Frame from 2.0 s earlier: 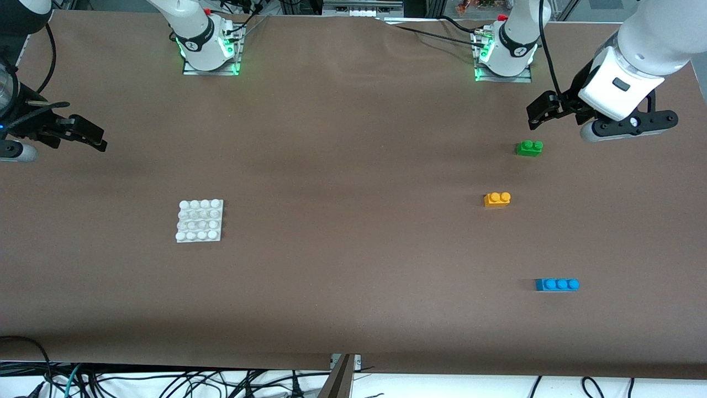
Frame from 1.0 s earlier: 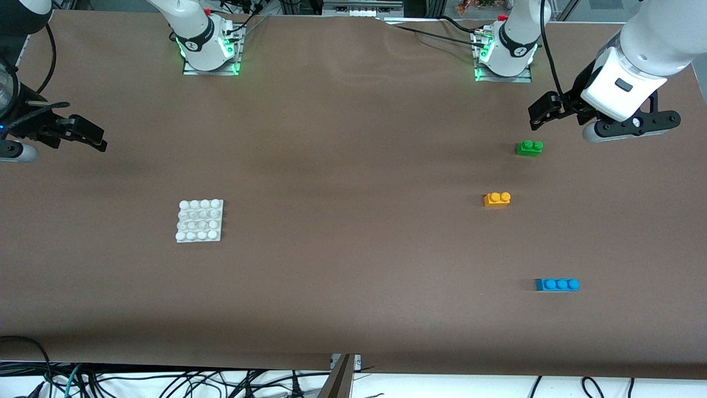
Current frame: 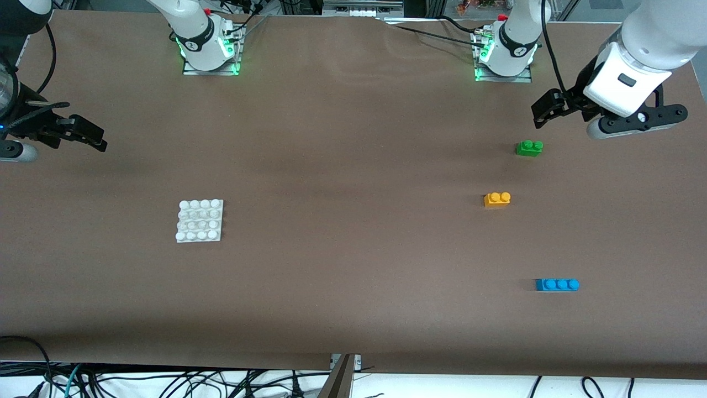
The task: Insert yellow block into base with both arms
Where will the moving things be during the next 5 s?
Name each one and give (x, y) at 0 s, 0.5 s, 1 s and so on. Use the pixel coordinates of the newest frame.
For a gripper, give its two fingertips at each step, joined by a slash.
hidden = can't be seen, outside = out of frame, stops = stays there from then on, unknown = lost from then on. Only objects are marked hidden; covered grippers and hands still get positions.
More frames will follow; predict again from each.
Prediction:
robot's left gripper: (537, 123)/(581, 116) (524, 119)/(568, 114) (515, 106)/(562, 101) (499, 107)/(544, 103) (500, 107)/(545, 103) (503, 107)/(549, 103) (528, 110)/(578, 104) (535, 111)/(584, 105) (541, 111)/(589, 106) (545, 113)/(593, 105) (548, 114)/(596, 106)
robot's right gripper: (60, 145)/(103, 148) (60, 145)/(103, 148) (60, 145)/(103, 148) (60, 144)/(103, 148) (66, 151)/(107, 154) (99, 186)/(137, 189) (153, 226)/(183, 229) (154, 231)/(181, 233) (163, 224)/(189, 224) (167, 219)/(193, 219) (170, 217)/(195, 216)

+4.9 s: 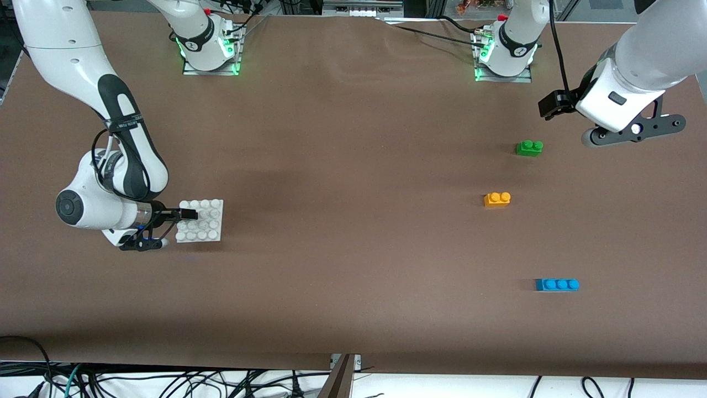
white studded base: (200, 220) (200, 220) (200, 220) (201, 220) (210, 220) (224, 220) (237, 220) (252, 219) (268, 217) (280, 214) (295, 213)
robot's left gripper: (548, 114)/(596, 106) (554, 127)/(601, 119) (562, 133)/(606, 130) (566, 136)/(609, 136) (566, 138)/(609, 138) (574, 139)/(618, 138) (574, 141)/(618, 140) (570, 141)/(614, 140) stops
robot's right gripper: (169, 217)/(195, 216) (170, 217)/(196, 216) (177, 217)/(197, 216) (179, 217)/(195, 216) (187, 218)/(204, 216) (202, 217)/(220, 216) (216, 216)/(233, 215) (230, 216)/(248, 215) (246, 214)/(263, 213) (256, 211)/(274, 210) (272, 206)/(290, 206)

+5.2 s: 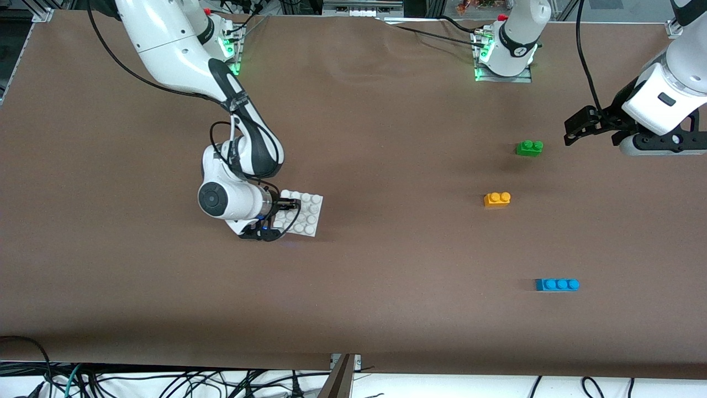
white studded base: (299, 212) (317, 204) (329, 199) (342, 198) (356, 197) (365, 195) (374, 192) (381, 191) stops
robot's left gripper: (567, 141)/(611, 140) (562, 139)/(606, 140) (556, 138)/(600, 139) (557, 138)/(601, 139) (557, 138)/(601, 139) (557, 138)/(601, 139) (557, 138)/(601, 139) (556, 137)/(600, 139) (557, 138)/(601, 139) (556, 144)/(601, 146) (539, 154)/(581, 156)
robot's right gripper: (278, 205)/(296, 205) (295, 199)/(313, 197) (307, 193)/(326, 191) (321, 192)/(340, 190) (335, 191)/(354, 189) (344, 190)/(363, 187) (353, 188)/(373, 185) (357, 187)/(383, 183) (342, 198)/(370, 195) (309, 201)/(339, 199) (250, 204)/(282, 206)

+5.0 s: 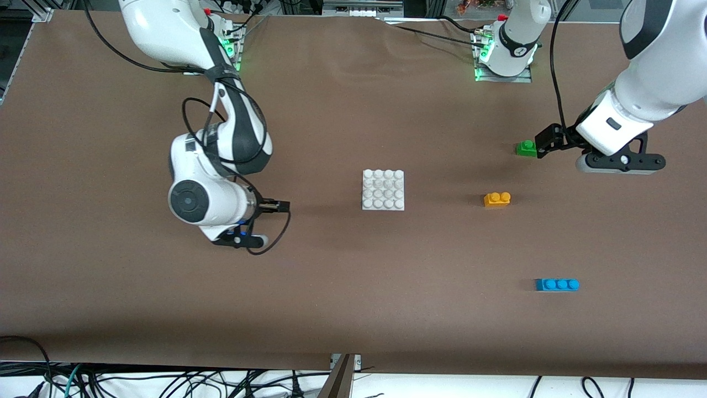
robot's left gripper: (539, 154)/(581, 156) (527, 174)/(565, 174) (511, 200)/(543, 200) (495, 199)/(524, 200) (489, 201)/(517, 202) (484, 201)/(513, 203) (485, 202)/(510, 203) (488, 204)/(508, 205) (473, 197)/(496, 201) (412, 177)/(435, 182) (373, 176)/(395, 179)
robot's right gripper: (251, 204)/(282, 206) (206, 211)/(239, 213) (124, 202)/(160, 203) (65, 169)/(107, 170) (32, 136)/(78, 138) (40, 126)/(85, 129) (44, 128)/(89, 131) (31, 146)/(75, 151) (28, 153)/(71, 159) (32, 154)/(75, 159) (35, 155)/(78, 160)

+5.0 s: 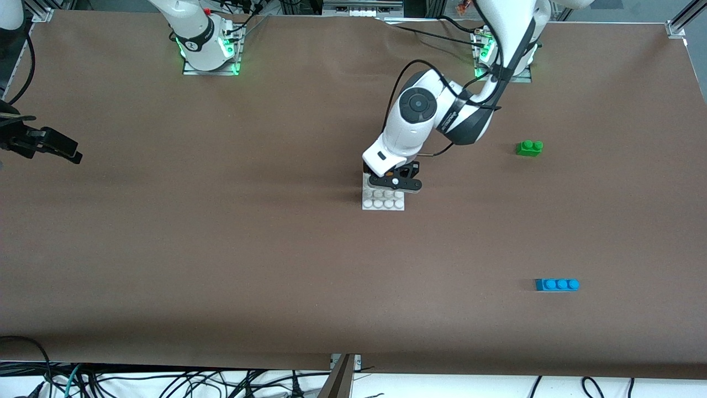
robot's left gripper: (373, 176)/(395, 179) (376, 180)/(397, 180) (375, 179)/(396, 179) (375, 180)/(395, 179) (373, 183)/(393, 182) (373, 184)/(394, 183) (374, 185)/(394, 184) (373, 190)/(402, 189) (405, 182)/(439, 180) (451, 153)/(488, 153) (475, 147)/(513, 146)

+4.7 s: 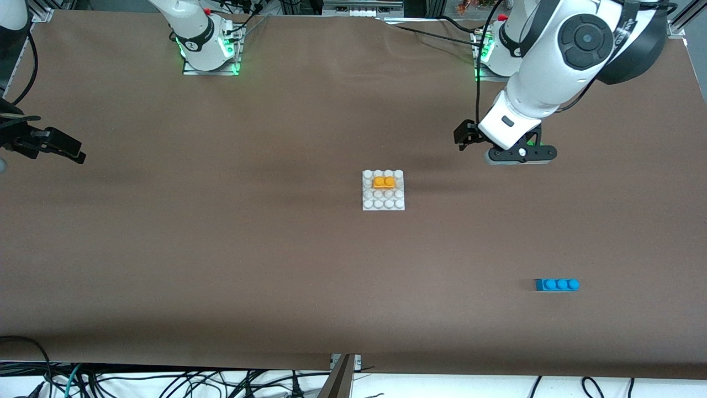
robot's left gripper: (462, 146)/(499, 146) (479, 146)/(517, 145) (501, 144)/(541, 143) (537, 135)/(578, 135) (557, 123)/(600, 125) (569, 111)/(613, 114) (589, 104)/(635, 108) (592, 104)/(638, 107) (594, 104)/(639, 108) (598, 107)/(644, 110) (599, 112)/(645, 117)
robot's right gripper: (39, 155)/(81, 160) (39, 155)/(81, 160) (43, 156)/(85, 160) (51, 157)/(94, 160) stops

